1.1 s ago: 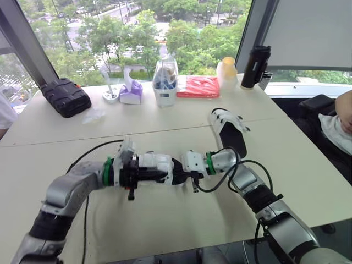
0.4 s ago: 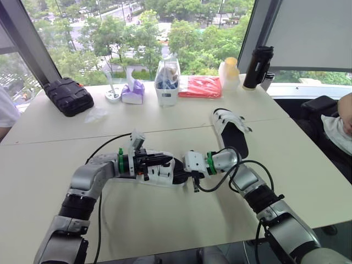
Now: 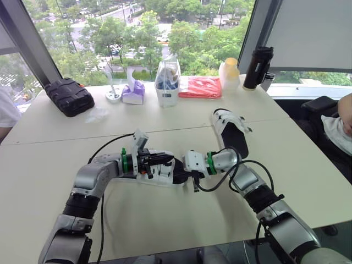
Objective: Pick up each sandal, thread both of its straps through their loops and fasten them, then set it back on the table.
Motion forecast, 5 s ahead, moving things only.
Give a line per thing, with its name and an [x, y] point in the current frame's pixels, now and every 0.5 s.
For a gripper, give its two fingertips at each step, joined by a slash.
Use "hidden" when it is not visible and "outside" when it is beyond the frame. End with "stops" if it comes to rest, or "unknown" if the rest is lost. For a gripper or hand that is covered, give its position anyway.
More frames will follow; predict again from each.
white sandal with black insole: [147, 169] [147, 169] [147, 169] [147, 169] [147, 169] [147, 169] [148, 168] [151, 167] [151, 167] [152, 167] [153, 160]
left gripper: [174, 156]/[174, 157] [173, 150]/[179, 156] [164, 133]/[173, 137] [161, 119]/[170, 124] [163, 134]/[169, 141] [162, 137]/[164, 141] [144, 121]/[146, 125] [136, 144]/[137, 152] [139, 136]/[140, 162] [160, 144]/[156, 162] [173, 141]/[168, 151]
right gripper: [173, 175]/[174, 177] [173, 175]/[174, 177] [173, 175]/[173, 177] [172, 175]/[172, 178] [172, 175]/[172, 178] [172, 175]/[172, 178] [175, 176]/[175, 178] [190, 175]/[191, 177] [200, 166]/[200, 169] stops

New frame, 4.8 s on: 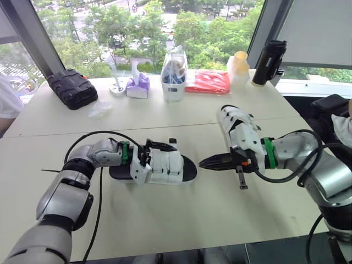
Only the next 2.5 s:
white sandal with black insole: [154, 167] [151, 149] [145, 136] [137, 133] stops
left gripper: [177, 149]/[170, 160] [166, 129]/[165, 137] [152, 115]/[154, 121] [138, 110]/[142, 117] [132, 112]/[147, 120] [125, 126]/[148, 139]
right gripper: [199, 163]/[199, 166] [196, 166]/[197, 169] [194, 167]/[194, 170] [191, 168]/[191, 171] [191, 168]/[192, 171] [194, 163]/[195, 165]

